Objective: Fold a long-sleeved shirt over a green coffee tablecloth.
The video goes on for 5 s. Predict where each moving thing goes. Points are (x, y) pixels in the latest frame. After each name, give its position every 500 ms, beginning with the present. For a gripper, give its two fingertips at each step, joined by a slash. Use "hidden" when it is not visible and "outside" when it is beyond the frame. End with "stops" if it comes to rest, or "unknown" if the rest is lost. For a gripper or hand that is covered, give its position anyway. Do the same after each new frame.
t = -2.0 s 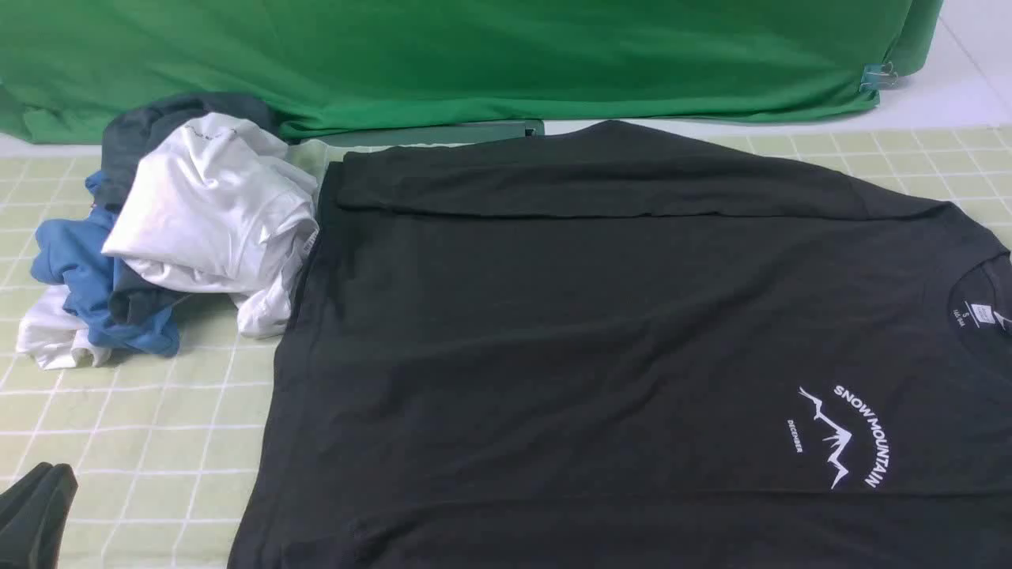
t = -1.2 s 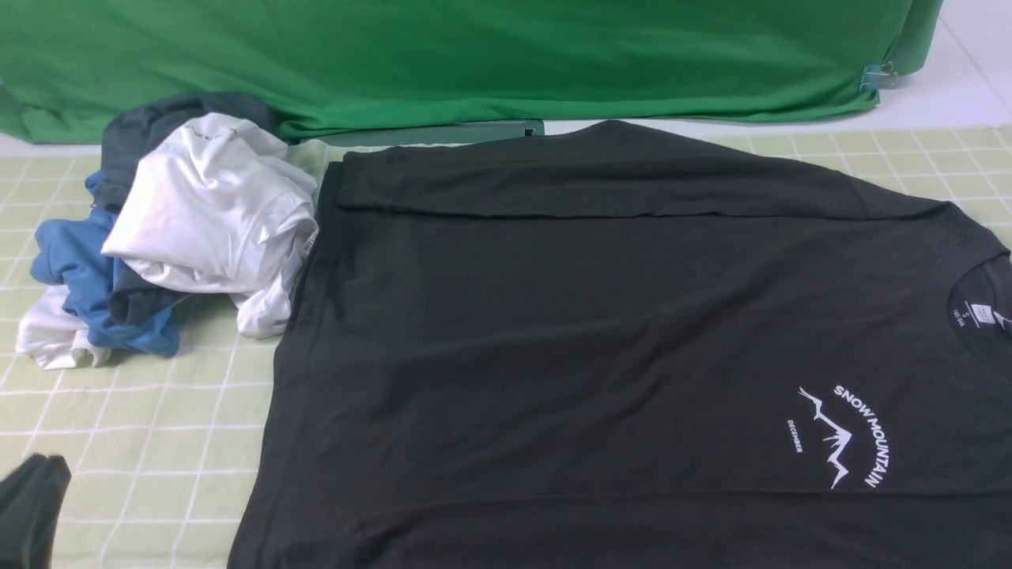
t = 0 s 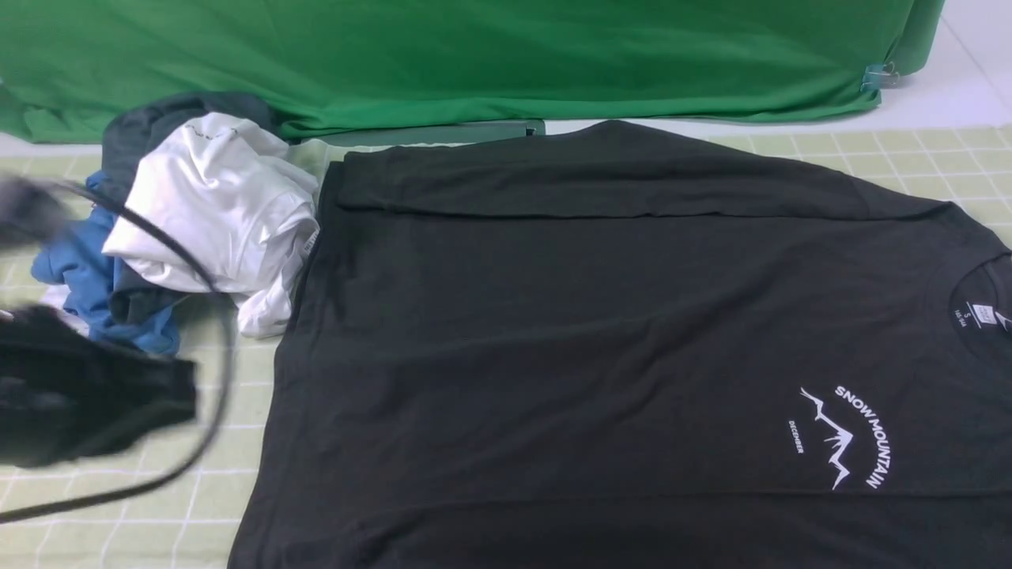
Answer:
black long-sleeved shirt: (636, 376) (636, 376) (636, 376) (636, 376) (634, 373) (620, 357) stops
robot's left gripper: (165, 389)/(167, 389) (289, 532)/(290, 532) (269, 531)/(328, 553) outside (318, 429)/(320, 429) (332, 159)/(334, 160) (338, 189)/(345, 193) (308, 180)/(344, 194) (315, 321)/(316, 321) (282, 429)/(282, 429) (282, 428)/(283, 429)
robot's right gripper: outside outside outside outside outside outside outside (886, 489)/(936, 463) (772, 523)/(814, 492) (744, 512)/(768, 496) (784, 554)/(787, 552)

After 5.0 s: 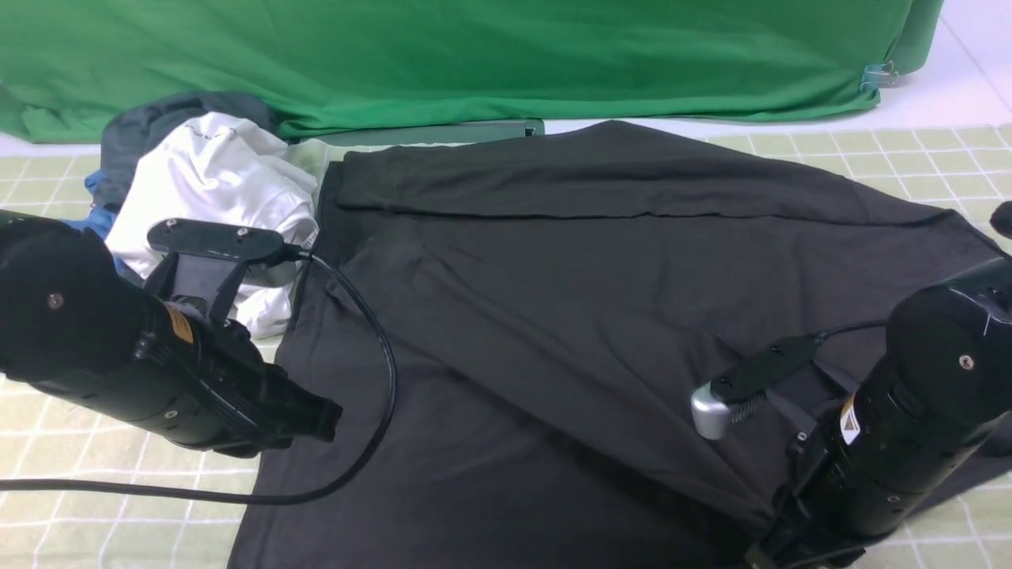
robot's left gripper: (282, 428)/(283, 429) (275, 382)/(277, 382) (316, 189)/(320, 188) (366, 210)/(412, 199) (379, 206)/(418, 194) (384, 200)/(386, 200) (404, 121)/(406, 121) (386, 240)/(388, 240) (364, 318)/(366, 318) (347, 327)/(397, 331) (241, 525)/(305, 532)
robot's right gripper: (784, 554)/(787, 552) outside (862, 485)/(864, 484) (918, 481)/(919, 480) (921, 485)/(922, 485) (921, 481)/(922, 479) outside outside outside outside outside

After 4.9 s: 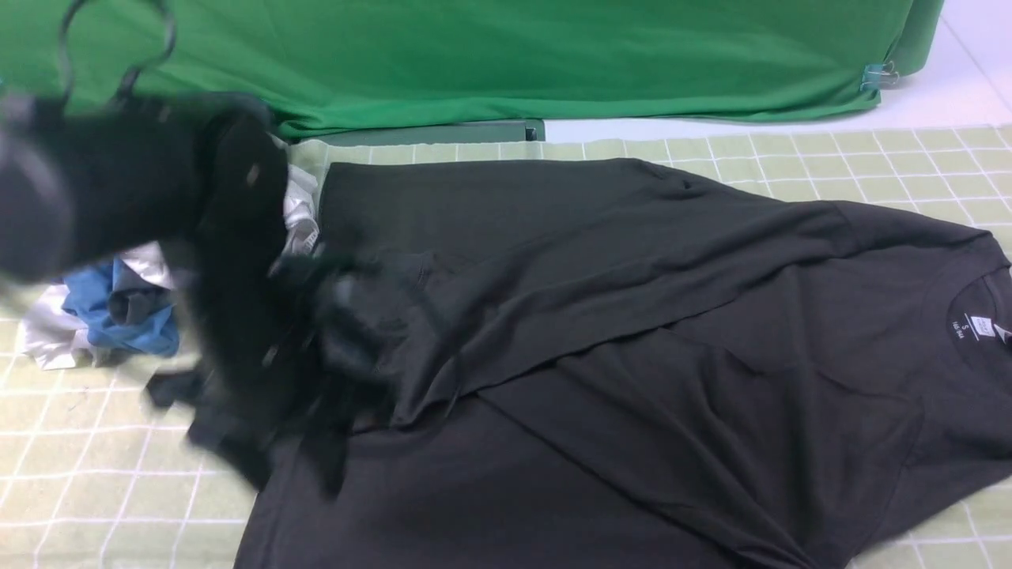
black long-sleeved shirt: (617, 379) (617, 379) (617, 379) (611, 391) (607, 398) (607, 401) (609, 410) (609, 374) (602, 317) (599, 297) (600, 297)
robot's left gripper: (270, 474)/(333, 480) outside outside outside outside outside outside (201, 404)/(204, 404) (265, 210)/(267, 209) (302, 183)/(304, 183) (282, 173)/(317, 170)
robot's right gripper: outside outside outside (904, 518)/(910, 510) outside outside outside (830, 419)/(834, 414) (774, 229)/(778, 226) (715, 208)/(719, 205) (687, 199)/(710, 181)

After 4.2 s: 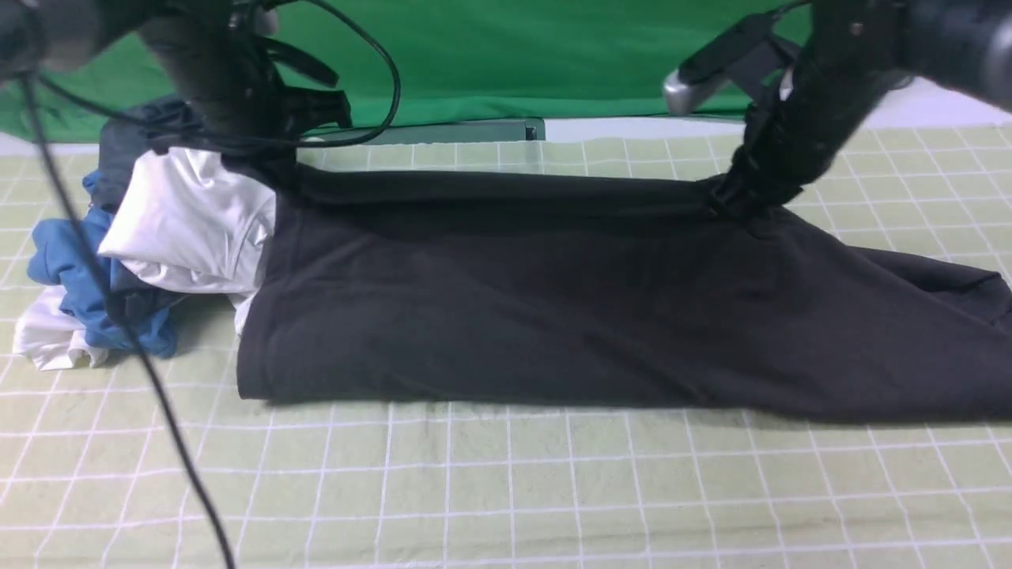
robot's left gripper: (284, 185)/(286, 184) (305, 187)/(311, 187) (256, 146)/(295, 143) (307, 113)/(308, 113) (340, 332)/(341, 332) (342, 343)/(343, 343) (342, 343)/(344, 343) (343, 343)/(345, 343) (312, 294)/(314, 294) (432, 244)/(433, 244) (435, 191)/(436, 191)
robot's right gripper: (751, 202)/(755, 199) (702, 212)/(706, 208) (710, 166)/(734, 147) (949, 165)/(949, 165) (964, 267)/(1004, 262) (924, 308)/(952, 305) (966, 263)/(968, 263) (966, 229)/(982, 226) (989, 199)/(995, 199) (918, 238)/(919, 238) (899, 251)/(901, 251)

